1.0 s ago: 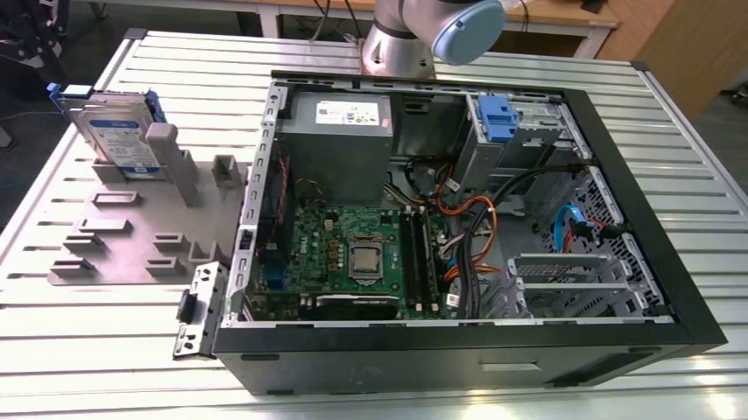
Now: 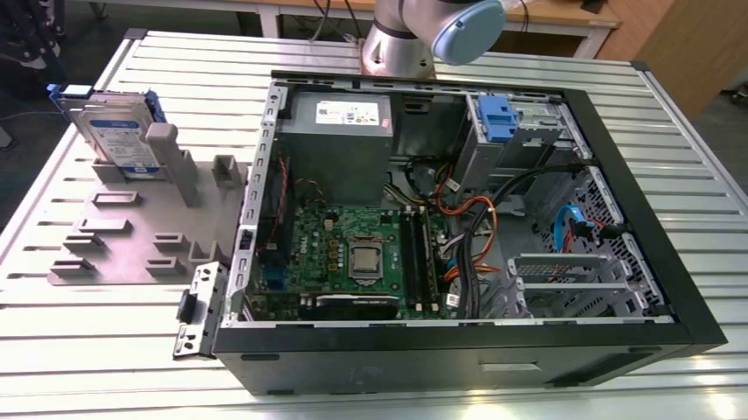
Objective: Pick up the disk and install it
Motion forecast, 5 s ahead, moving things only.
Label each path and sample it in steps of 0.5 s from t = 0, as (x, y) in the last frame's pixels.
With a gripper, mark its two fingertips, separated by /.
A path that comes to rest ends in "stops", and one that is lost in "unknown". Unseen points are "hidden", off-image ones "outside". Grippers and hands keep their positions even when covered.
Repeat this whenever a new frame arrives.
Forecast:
gripper: (59, 78)/(59, 78) (65, 78)/(65, 79) (66, 78)/(65, 79) (66, 78)/(65, 79) (66, 78)/(65, 79) (73, 75)/(63, 85) (78, 69)/(62, 87) (78, 71)/(64, 89) (81, 71)/(65, 93) stops

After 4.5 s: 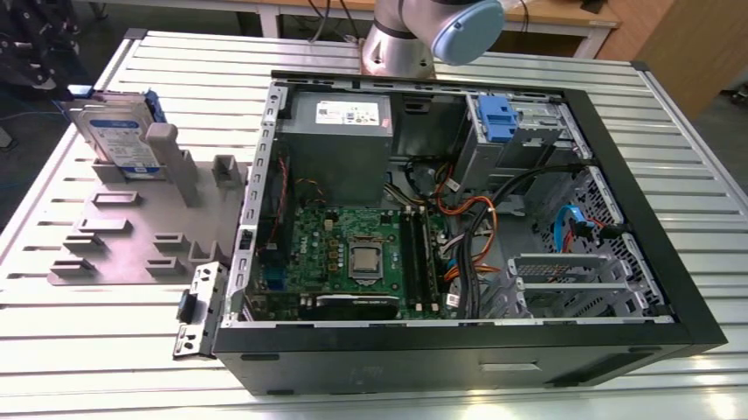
gripper: (80, 74)/(66, 96) (80, 76)/(65, 98) (82, 74)/(65, 100) (82, 75)/(65, 101) (83, 79)/(65, 104) (85, 81)/(68, 106) (86, 87)/(70, 112) (89, 92)/(73, 117) (91, 96)/(76, 120) stops

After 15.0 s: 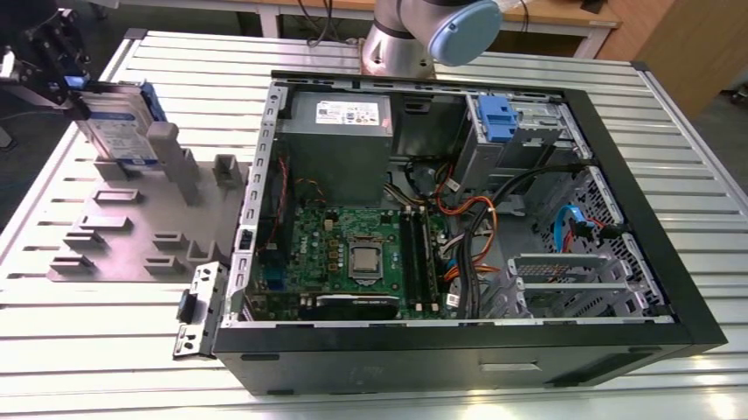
hard disk in blue caddy: (112, 125) (111, 123) (110, 120) (109, 118) (109, 118) (108, 117) (107, 115) stops
gripper: (89, 100)/(80, 114) (86, 95)/(77, 109) (86, 93)/(76, 108) (85, 93)/(76, 107) (85, 93)/(76, 107) (85, 92)/(75, 106) (83, 90)/(74, 104) stops

